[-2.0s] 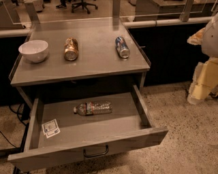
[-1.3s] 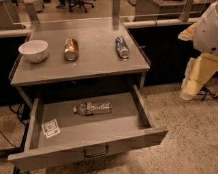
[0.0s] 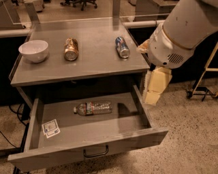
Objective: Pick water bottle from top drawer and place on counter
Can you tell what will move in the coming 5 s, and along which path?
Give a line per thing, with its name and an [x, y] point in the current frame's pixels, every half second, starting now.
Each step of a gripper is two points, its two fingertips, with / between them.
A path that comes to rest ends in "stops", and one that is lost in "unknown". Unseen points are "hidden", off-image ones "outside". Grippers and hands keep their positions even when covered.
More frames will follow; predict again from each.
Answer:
robot gripper with yellow fingers: [147, 106]/[137, 50] [141, 111]/[131, 54] [125, 121]/[118, 64] [114, 125]/[109, 70] [109, 124]/[106, 74] [103, 122]/[103, 78] [100, 123]/[100, 82] [101, 124]/[102, 85] [103, 123]/[105, 87] [102, 123]/[103, 87] [100, 124]/[102, 90]

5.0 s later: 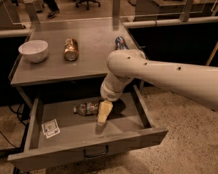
clear plastic water bottle: [94, 108] [94, 108] [94, 108] [94, 108] [94, 108] [94, 108] [94, 108] [94, 108] [93, 110] [91, 112] [91, 112]
robot gripper with yellow fingers: [100, 124]/[102, 90] [99, 124]/[101, 91] [99, 123]/[101, 92] [98, 123]/[100, 93] [97, 123]/[100, 93] [96, 123]/[100, 95] [95, 125]/[99, 97] [95, 128]/[99, 101] [95, 125]/[99, 104] [95, 121]/[98, 106] [96, 119]/[98, 107]

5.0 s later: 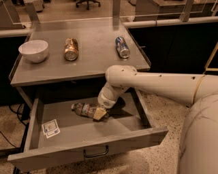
clear plastic water bottle: [91, 112] [91, 112] [91, 112] [91, 110] [92, 106] [92, 104] [92, 98] [94, 92] [95, 88] [96, 80] [97, 77]
robot gripper with yellow fingers: [96, 119]/[98, 107] [96, 119]/[98, 107] [96, 120]/[98, 107] [96, 119]/[99, 105] [98, 115]/[100, 100] [98, 113]/[100, 97] [98, 107]/[100, 91] [100, 102]/[102, 85] [101, 99]/[104, 82] [101, 90]/[105, 73] [102, 87]/[106, 70]

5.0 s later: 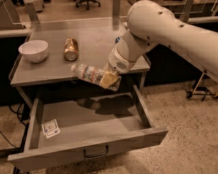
clear plastic water bottle: [97, 77] [98, 73] [99, 69] [98, 66] [98, 59] [98, 59] [100, 56] [102, 54] [104, 52] [103, 49] [101, 49]
robot gripper with yellow fingers: [102, 87]/[106, 70] [102, 82]/[106, 66] [103, 77]/[107, 63] [103, 75]/[107, 60] [106, 68]/[109, 54] [106, 67]/[109, 53] [107, 65]/[109, 51] [108, 62]/[111, 49] [110, 60]/[112, 47] [108, 56]/[110, 43] [106, 55]/[109, 43]

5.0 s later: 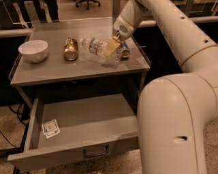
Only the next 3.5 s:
clear plastic water bottle: [101, 49] [102, 51] [103, 53] [102, 54] [100, 53] [100, 53] [100, 54] [100, 57]
robot gripper with yellow fingers: [106, 55]/[109, 43] [106, 56]/[108, 44] [106, 57]/[109, 46] [105, 58]/[108, 47] [105, 58]/[108, 47] [104, 58]/[107, 47] [104, 58]/[107, 47] [103, 60]/[109, 42]

